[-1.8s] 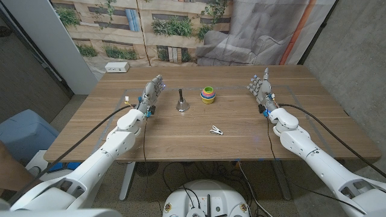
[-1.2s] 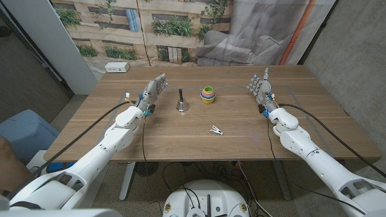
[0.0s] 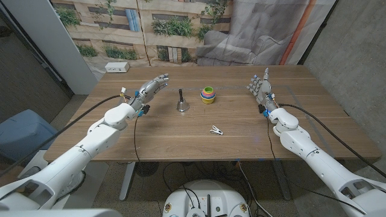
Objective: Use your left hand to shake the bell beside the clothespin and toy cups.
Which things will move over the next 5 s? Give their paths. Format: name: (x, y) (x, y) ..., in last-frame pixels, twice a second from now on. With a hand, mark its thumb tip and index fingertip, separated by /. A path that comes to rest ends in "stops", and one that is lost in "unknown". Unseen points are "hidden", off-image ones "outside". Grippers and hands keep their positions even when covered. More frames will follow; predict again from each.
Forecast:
left robot hand: (168, 78)/(168, 74) (172, 83)/(170, 77) (176, 88)/(173, 79) (179, 92)/(174, 82) (181, 94)/(177, 85) (184, 95)/(181, 88) (187, 97)/(184, 90) (185, 97)/(183, 91) (183, 96)/(181, 92) (182, 96)/(180, 92) (183, 92)/(181, 89)

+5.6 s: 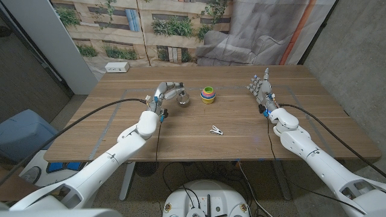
silver handbell with black handle: (183, 95) (182, 99) (182, 104) (185, 108) (188, 107) (191, 102) (192, 95) (191, 92) (189, 89) (189, 90) (188, 93)
left robot hand: (184, 89)/(182, 86) (183, 91)/(181, 88) (183, 94)/(180, 91) (185, 97)/(182, 95) (188, 96)/(185, 94) (191, 92)/(187, 90) (192, 86)/(190, 83) (193, 84)/(191, 80) (192, 84)/(191, 78) (191, 86)/(190, 80) (190, 87)/(188, 82)

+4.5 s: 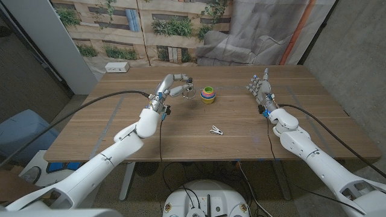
silver handbell with black handle: (189, 90) (188, 93) (189, 96) (190, 99) (192, 101) (194, 98) (194, 94) (191, 91) (190, 90) (189, 92) (188, 95)
left robot hand: (191, 86)/(190, 80) (190, 87)/(188, 82) (190, 88)/(188, 85) (191, 90)/(188, 88) (192, 90)/(189, 89) (194, 87)/(191, 85) (195, 85)/(192, 81) (193, 84)/(192, 79) (193, 85)/(192, 78) (191, 86)/(190, 81) (189, 87)/(188, 83)

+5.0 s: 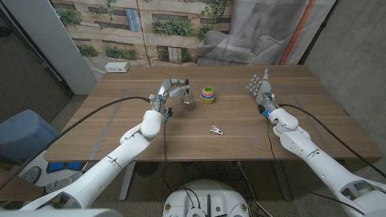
silver handbell with black handle: (188, 95) (188, 99) (189, 103) (191, 103) (190, 101) (187, 99) (184, 99) (182, 100) (181, 102) stops
left robot hand: (189, 87)/(188, 83) (189, 90)/(186, 87) (190, 93)/(186, 91) (191, 93)/(188, 91) (190, 92)/(187, 88) (188, 90)/(185, 87) (185, 91)/(183, 87) (183, 92)/(181, 88) (182, 94)/(180, 90) (181, 97)/(180, 92) (180, 98)/(179, 93)

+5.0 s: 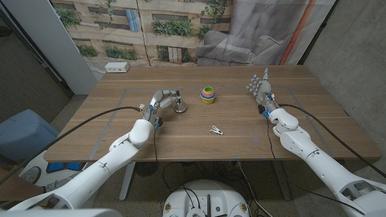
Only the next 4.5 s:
left robot hand: (180, 98)/(179, 93) (179, 98)/(178, 93) (178, 99)/(177, 94) (178, 101)/(176, 96) (178, 101)/(175, 95) (181, 102)/(177, 93) (181, 100)/(176, 90) (180, 96)/(176, 87) (176, 88)/(171, 83) (168, 83)/(164, 81)

